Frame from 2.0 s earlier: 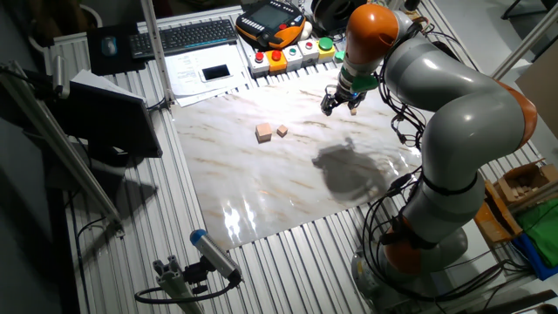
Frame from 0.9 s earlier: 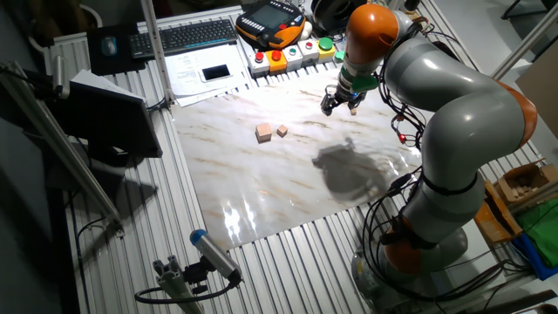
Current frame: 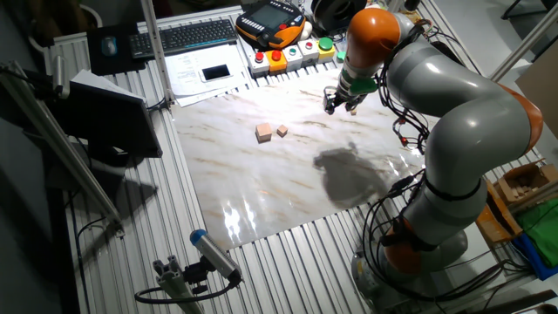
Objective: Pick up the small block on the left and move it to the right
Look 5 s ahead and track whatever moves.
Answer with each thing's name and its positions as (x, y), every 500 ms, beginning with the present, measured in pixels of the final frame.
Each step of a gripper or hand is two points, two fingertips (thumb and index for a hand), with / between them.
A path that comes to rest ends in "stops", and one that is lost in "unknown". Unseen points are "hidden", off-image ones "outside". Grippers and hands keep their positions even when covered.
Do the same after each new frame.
gripper: (329, 112)/(346, 108) (334, 111)/(340, 110) (338, 110)/(338, 109) (340, 109)/(340, 109) (342, 106)/(342, 106) (347, 104)/(347, 104) (350, 105)/(350, 105) stops

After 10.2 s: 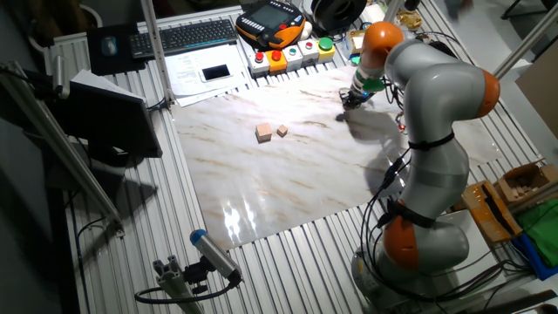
smallest wooden block: (350, 107) (341, 107) (330, 113) (320, 119) (318, 120) (317, 120) (313, 122) (303, 128) (296, 136) (294, 141) (294, 143)
gripper: (346, 107)/(351, 107) (337, 107)/(341, 106) (328, 112)/(332, 111) (318, 118)/(322, 117) (318, 118)/(322, 117) (318, 119)/(322, 117) (312, 119)/(317, 118) (302, 127)/(307, 125) (296, 133)/(300, 132) (292, 140)/(297, 139) (291, 141)/(296, 140)

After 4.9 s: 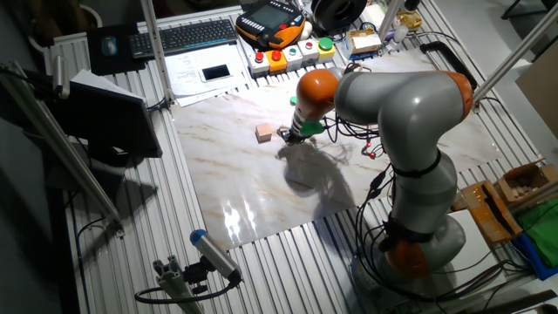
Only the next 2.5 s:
human hand: outside outside outside outside (173, 17)/(186, 15) (186, 23)/(195, 23)
gripper: (291, 141)/(296, 140) (288, 141)/(299, 139) (291, 132)/(307, 130) (308, 121)/(316, 120) (321, 115)/(321, 115) (326, 114)/(326, 114)

